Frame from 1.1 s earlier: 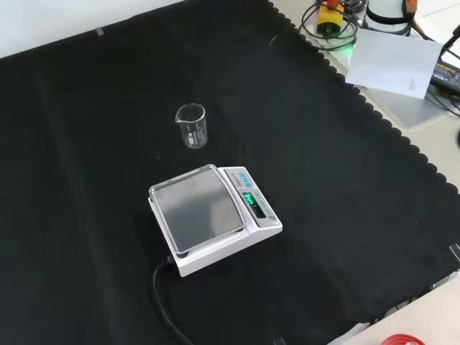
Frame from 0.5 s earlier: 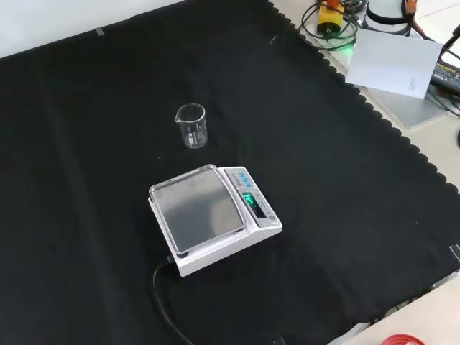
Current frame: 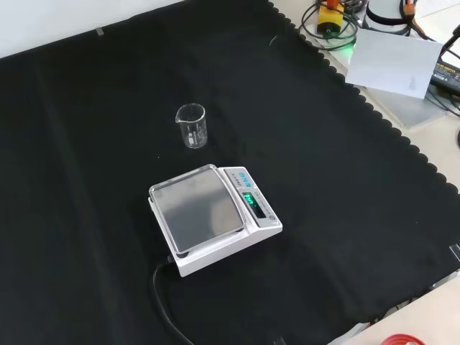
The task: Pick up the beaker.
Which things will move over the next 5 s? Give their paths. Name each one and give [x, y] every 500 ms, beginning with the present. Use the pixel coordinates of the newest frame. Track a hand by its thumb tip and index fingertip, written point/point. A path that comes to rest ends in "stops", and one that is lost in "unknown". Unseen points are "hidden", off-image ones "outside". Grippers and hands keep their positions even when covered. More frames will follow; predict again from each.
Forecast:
clear glass beaker: [192, 126] [192, 126] [192, 126] [192, 126] [190, 125] [187, 124] [185, 126] [182, 123] [179, 116] [184, 131] [191, 152]
white robot hand: outside outside outside [225, 96]/[167, 78] [209, 117]/[149, 106] [206, 124]/[149, 119] [203, 130]/[161, 126] [199, 128]/[165, 122] [196, 120]/[161, 114] [202, 135]/[166, 130] [211, 155]/[173, 153]

